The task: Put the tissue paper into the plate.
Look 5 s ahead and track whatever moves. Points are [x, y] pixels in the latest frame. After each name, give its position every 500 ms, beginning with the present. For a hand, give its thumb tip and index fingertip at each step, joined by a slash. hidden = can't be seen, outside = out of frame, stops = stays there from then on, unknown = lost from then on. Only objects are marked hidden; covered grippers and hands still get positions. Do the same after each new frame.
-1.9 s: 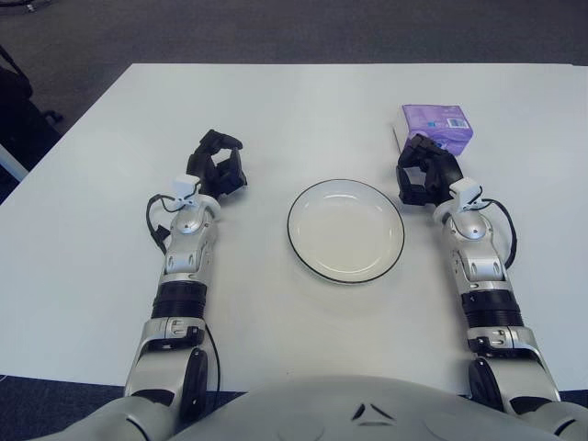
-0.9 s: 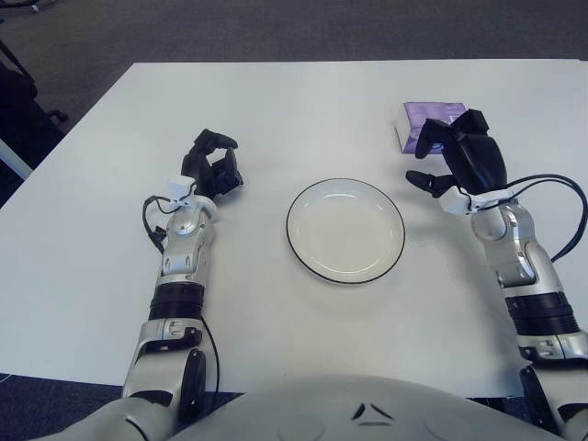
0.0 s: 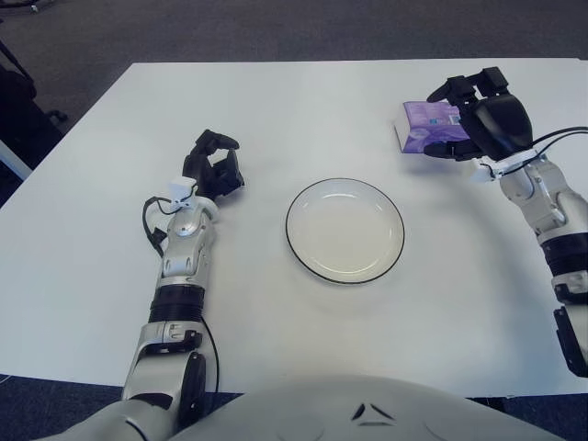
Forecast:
right robot hand: [424, 150]/[428, 100] [426, 143]/[425, 85] [426, 141]/[420, 80] [424, 141]/[417, 80] [422, 142]/[417, 82] [420, 144]/[417, 86] [418, 147]/[416, 90] [416, 148]/[418, 94] [416, 152]/[421, 98] [417, 156]/[423, 102] [419, 160]/[424, 107]

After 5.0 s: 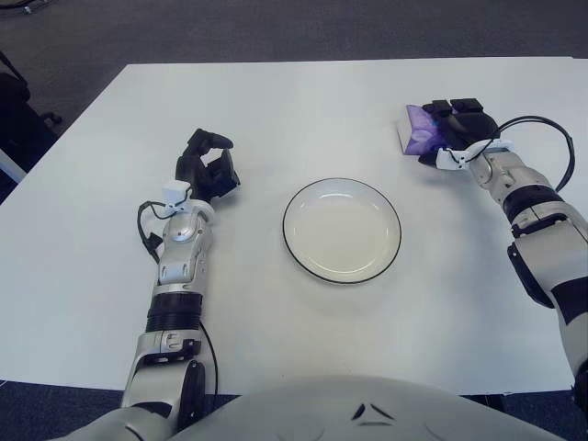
purple tissue pack: [435, 130] [433, 137] [433, 147] [431, 155] [428, 156] [420, 136] [416, 114] [389, 114] [367, 130] [349, 150] [338, 172]
right robot hand: [419, 160]/[424, 107] [422, 164]/[422, 117] [427, 173]/[421, 127] [429, 181]/[421, 133] [425, 182]/[424, 131] [413, 164]/[423, 111] [410, 146]/[422, 85] [387, 150]/[392, 81] [373, 166]/[363, 96] [362, 184]/[336, 119] [357, 202]/[319, 144]

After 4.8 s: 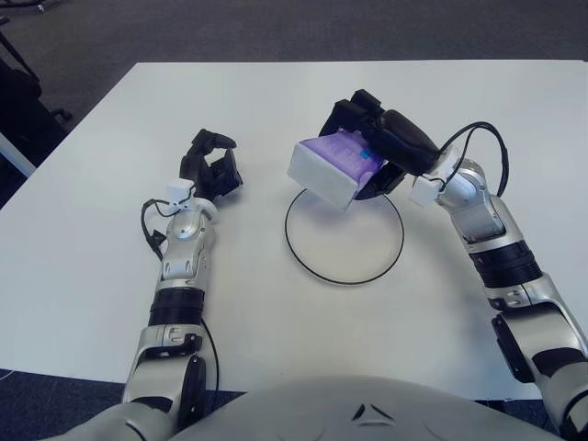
purple tissue pack: [337, 166] [339, 180] [340, 194] [340, 204] [340, 210] stops
right robot hand: [356, 197]/[320, 138] [359, 209]/[318, 154] [362, 222]/[316, 170] [364, 232]/[313, 183] [367, 238]/[307, 183] [377, 226]/[312, 161] [397, 198]/[335, 125] [417, 169]/[358, 89] [426, 156]/[381, 86] [435, 116]/[424, 60] [438, 116]/[426, 94]

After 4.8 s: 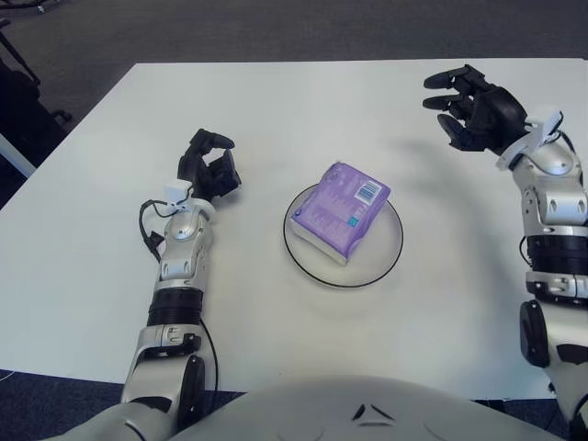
right robot hand: [438, 117]/[424, 85] [437, 114]/[429, 109] [433, 139]/[426, 135] [426, 156]/[423, 151] [417, 161]/[420, 154] [413, 164]/[417, 156] [412, 159]/[415, 158] [410, 154]/[408, 155] [410, 149]/[402, 148] stops

